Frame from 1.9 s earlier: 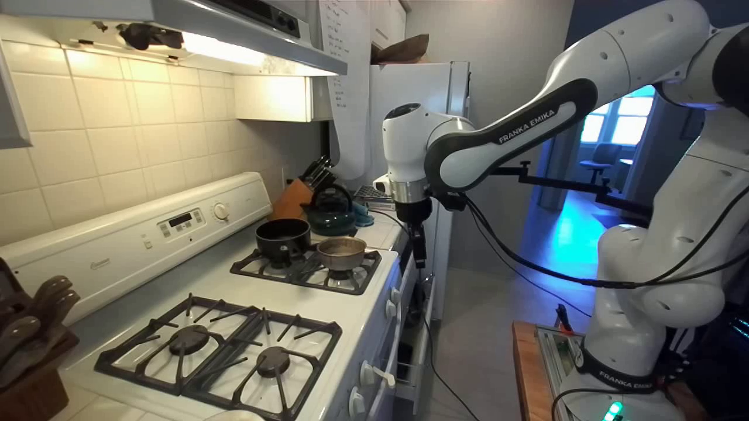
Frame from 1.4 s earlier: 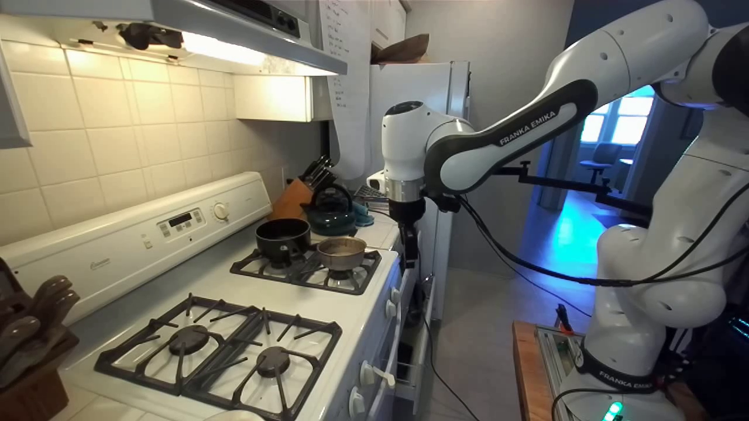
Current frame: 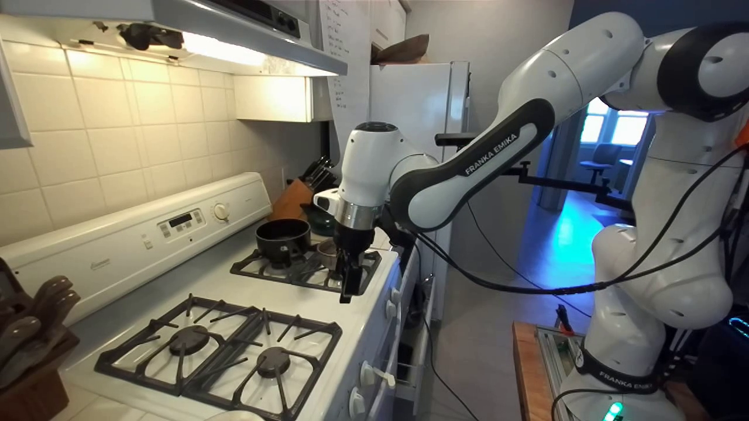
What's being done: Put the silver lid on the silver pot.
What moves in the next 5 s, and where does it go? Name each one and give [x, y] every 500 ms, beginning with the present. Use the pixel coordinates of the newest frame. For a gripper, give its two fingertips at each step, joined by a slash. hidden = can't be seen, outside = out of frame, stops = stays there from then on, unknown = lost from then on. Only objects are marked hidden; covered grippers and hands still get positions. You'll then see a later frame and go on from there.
gripper: [339, 273]/[343, 300] [326, 273]/[328, 300] [288, 308]/[289, 340] [264, 335]/[261, 370] [250, 364]/[242, 405] [234, 387]/outside [222, 396]/outside [214, 410]/outside outside outside outside

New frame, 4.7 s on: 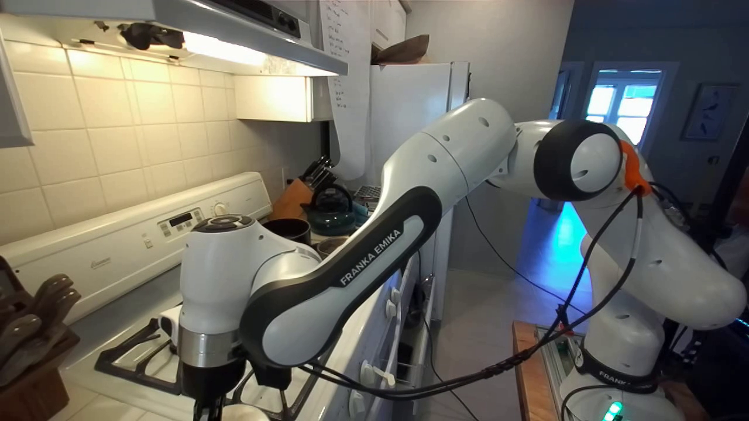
silver lid: [232, 418] [232, 416] [232, 418] [231, 417] [231, 416] [229, 391] [227, 365] [247, 335] [257, 330] [263, 318] [275, 291]
gripper: outside outside outside outside outside [206, 417]/outside [214, 361]/[209, 371] [250, 316]/[245, 324] [258, 313]/[253, 321] [262, 307]/[257, 314] [278, 275]/[272, 280]

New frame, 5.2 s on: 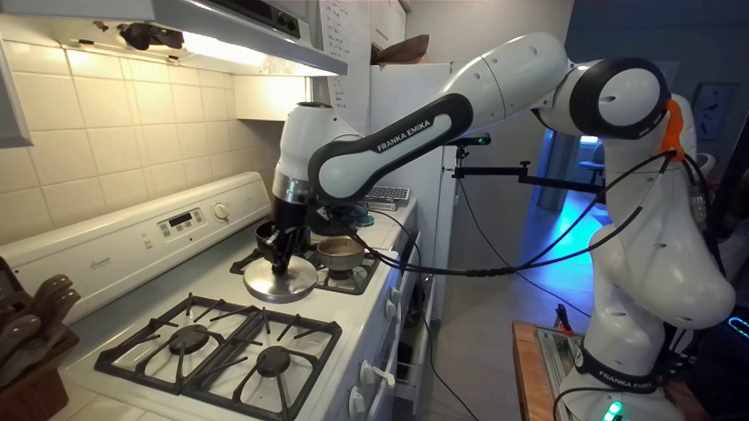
silver lid: [281, 278] [302, 268] [312, 264] [322, 260] [329, 253] [334, 244] [339, 234] stops
gripper: [283, 267]/[277, 271] [303, 258]/[297, 262] [326, 249]/[319, 252] [329, 249]/[322, 251] [333, 239]/[327, 241] [339, 228]/[332, 229] [343, 228]/[337, 228] stops

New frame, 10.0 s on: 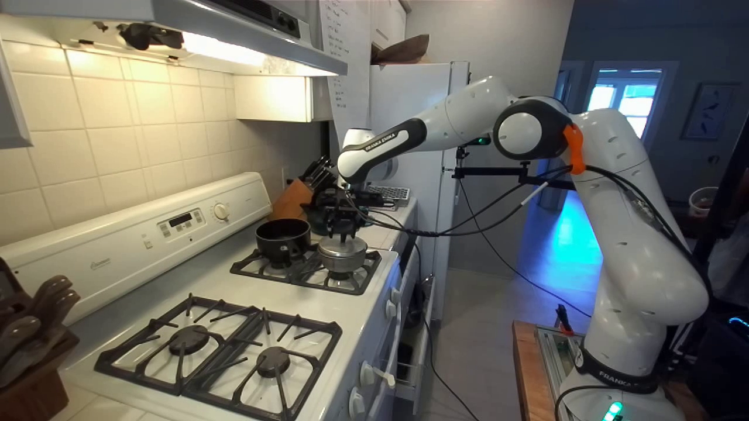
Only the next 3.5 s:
gripper: [352, 237]/[332, 237] [348, 231]/[322, 231] [350, 237]/[325, 238] [355, 238]/[336, 245] [351, 238]/[335, 248] [352, 240]/[338, 252] stops

